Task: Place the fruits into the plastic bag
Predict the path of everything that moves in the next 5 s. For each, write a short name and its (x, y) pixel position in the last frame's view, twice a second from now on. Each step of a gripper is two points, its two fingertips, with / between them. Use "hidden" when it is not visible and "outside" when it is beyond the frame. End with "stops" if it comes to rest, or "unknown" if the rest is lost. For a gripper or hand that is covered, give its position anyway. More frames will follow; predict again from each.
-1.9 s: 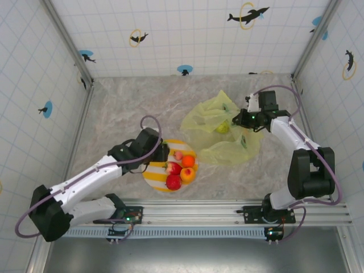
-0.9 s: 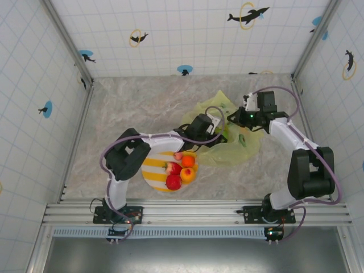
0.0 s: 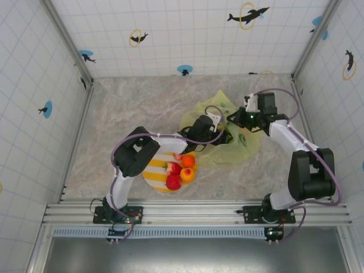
small pink peach: (178, 155) (178, 155) (178, 155) (178, 155) (178, 155) (177, 150) (195, 143) (217, 144) hidden hidden (231, 146)
robot's left gripper: (221, 134)/(233, 137) (214, 135)/(226, 140) (198, 135)/(210, 141) (165, 144)/(180, 146) (170, 152)/(177, 153) (172, 151)/(172, 151) (187, 141)/(187, 141) (211, 139)/(211, 139) (226, 147)/(226, 147) (228, 144)/(231, 146) (210, 134)/(216, 136)

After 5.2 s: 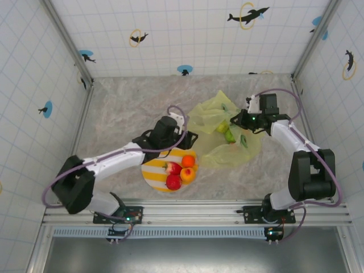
red and cream fruit with leafy stem: (173, 168) (173, 168) (173, 168) (169, 166) (170, 163) (176, 153) (182, 143) (195, 139) (213, 138) (220, 138) (220, 145)
robot's left gripper: (187, 134)/(197, 137) (163, 156)/(179, 159) (161, 163)/(177, 166) (153, 156)/(170, 158) (158, 164)/(174, 168) (159, 165)/(170, 168) (166, 148)/(177, 151) (198, 139)/(208, 143) (211, 138)/(221, 142) (213, 137)/(224, 141) (207, 136)/(219, 141)

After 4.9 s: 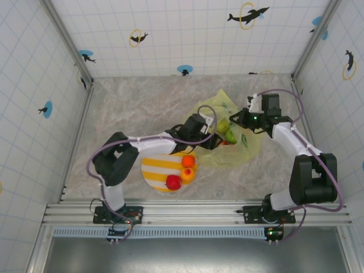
translucent yellow-green plastic bag: (222, 131) (222, 131) (222, 131) (224, 131) (231, 126) (226, 125) (224, 119) (220, 121) (215, 125) (212, 127) (211, 127)
green fruit: (231, 136) (231, 136) (231, 136) (231, 136) (234, 135) (225, 130) (224, 138) (217, 133) hidden hidden hidden
small pink peach: (231, 146) (231, 146) (231, 146) (231, 146) hidden (229, 154) hidden hidden hidden hidden hidden
red and cream fruit with leafy stem: (220, 144) (220, 145) (220, 145) (220, 145) (228, 143) (226, 146) (221, 139) hidden (209, 140) (208, 143) (208, 144)
robot's left gripper: (210, 137)/(222, 141) (174, 138)/(186, 140) (180, 139)/(189, 139) (195, 139)/(195, 139) (210, 117)/(210, 117) (201, 117)/(201, 117) (202, 116)/(202, 116) (197, 123)/(197, 123) (174, 134)/(184, 133) (168, 158)/(182, 163) (163, 177)/(180, 183)
robot's right gripper: (230, 118)/(230, 118) (230, 119)/(231, 119) (230, 119)/(231, 119) (231, 119)/(231, 119) (244, 109)/(245, 109) (245, 106)/(245, 106) (248, 95)/(248, 95) (245, 102)/(246, 102) (236, 104)/(236, 104) (230, 107)/(231, 107) (230, 108)/(230, 108)

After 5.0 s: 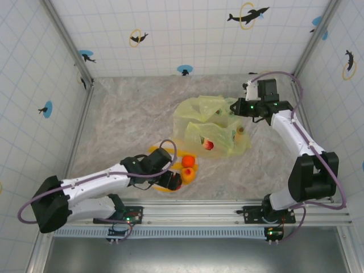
red pomegranate: (173, 182) (170, 180) (179, 161) (192, 137) (200, 127) (206, 122) stops
robot's left gripper: (163, 177)/(180, 183) (165, 181)/(176, 184) (163, 146)/(174, 149) (187, 134)/(196, 136) (203, 125)/(212, 127) (202, 122)/(216, 124) (196, 121)/(210, 123) (172, 123)/(186, 124) (163, 148)/(177, 148) (177, 170)/(192, 176) (179, 173)/(191, 178)
robot's right gripper: (230, 107)/(230, 108) (231, 110)/(231, 110) (232, 110)/(232, 110) (231, 111)/(232, 111) (228, 112)/(228, 112) (228, 112)/(228, 112) (228, 113)/(229, 113) stops

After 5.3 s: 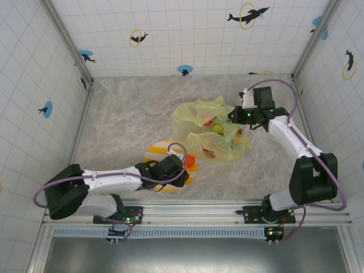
yellow-orange peach: hidden hidden (189, 127) (209, 130) (211, 131) stops
robot's left gripper: (176, 172)/(187, 176) (162, 148)/(174, 150) (184, 128)/(195, 130) (205, 132)/(215, 135) (204, 129)/(217, 133) (191, 121)/(205, 125) (167, 121)/(183, 123) (167, 153)/(182, 156) (173, 159)/(188, 163) (180, 161)/(192, 165) (182, 160)/(191, 163)

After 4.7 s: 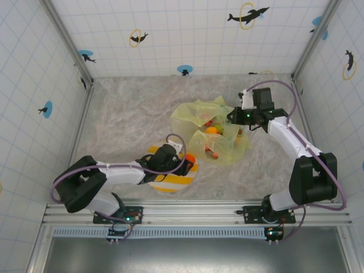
bright orange tangerine: (188, 161) (184, 159) (166, 147) (179, 126) (195, 127) (204, 122) (211, 116) (208, 121) (206, 122) stops
robot's left gripper: (181, 161)/(192, 165) (180, 160)/(188, 163) (162, 149)/(171, 150) (171, 127)/(181, 129) (191, 128)/(199, 130) (199, 123)/(207, 126) (207, 115)/(216, 117) (207, 114)/(218, 117) (203, 110)/(215, 113) (189, 105)/(203, 108) (164, 116)/(179, 117)
robot's right gripper: (227, 117)/(227, 117) (227, 119)/(227, 119) (227, 119)/(227, 119) (227, 118)/(227, 118) (222, 111)/(223, 111) (220, 107)/(221, 107) (220, 106)/(220, 106) (223, 104)/(223, 104) (225, 105)/(225, 105) stops

